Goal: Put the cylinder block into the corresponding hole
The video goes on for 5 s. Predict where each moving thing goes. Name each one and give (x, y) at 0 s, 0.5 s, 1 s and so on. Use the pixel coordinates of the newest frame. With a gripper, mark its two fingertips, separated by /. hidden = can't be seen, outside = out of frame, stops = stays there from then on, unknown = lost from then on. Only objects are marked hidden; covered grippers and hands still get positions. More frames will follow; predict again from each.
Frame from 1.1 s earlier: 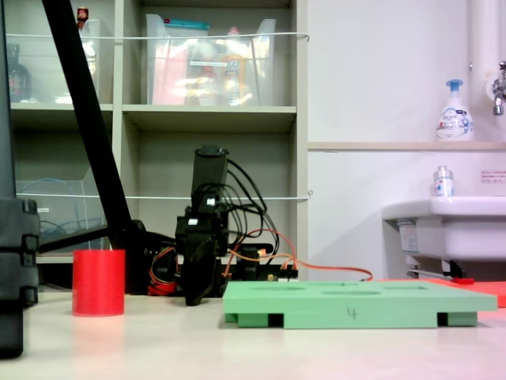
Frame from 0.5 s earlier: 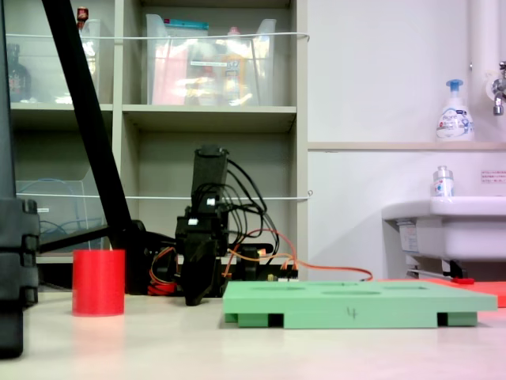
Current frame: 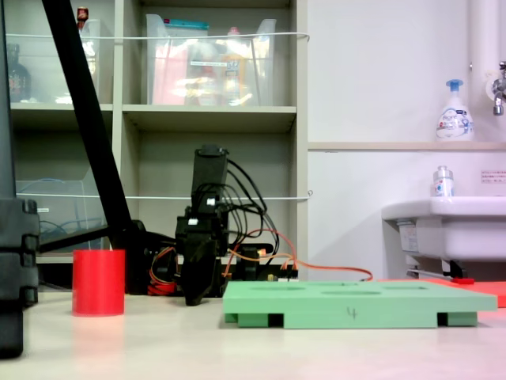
red cylinder block: (99, 283) (99, 283) (99, 283) (99, 283) (99, 283) (98, 283) (96, 283) (93, 283) (138, 227) (256, 204) (322, 222)
black robot gripper: (190, 304)/(195, 304) (136, 213)/(185, 232) (115, 221)/(162, 227) (111, 218)/(155, 224) (86, 245)/(138, 255) (65, 260)/(113, 269) (68, 261)/(108, 268) (71, 262)/(103, 268) (115, 211)/(156, 210) (232, 194)/(287, 190) (299, 211)/(356, 208)

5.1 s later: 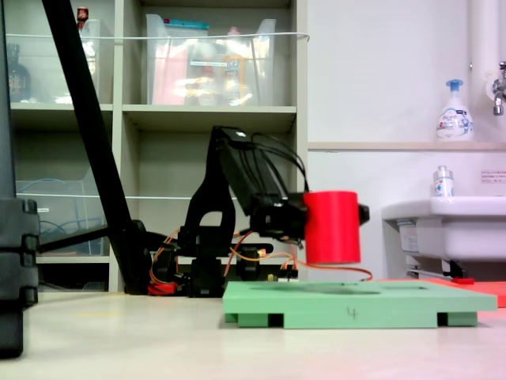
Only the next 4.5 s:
red cylinder block: (332, 227) (344, 249) (354, 258) (354, 263) (350, 277) (349, 282) stops
black robot gripper: (310, 215)/(366, 213) (321, 234)/(380, 233) (330, 240)/(389, 241) (330, 246)/(390, 247) (326, 261)/(387, 262) (319, 236)/(361, 237) (312, 202)/(330, 202) (252, 195)/(259, 195) (191, 255)/(197, 255) (189, 304)/(195, 304)

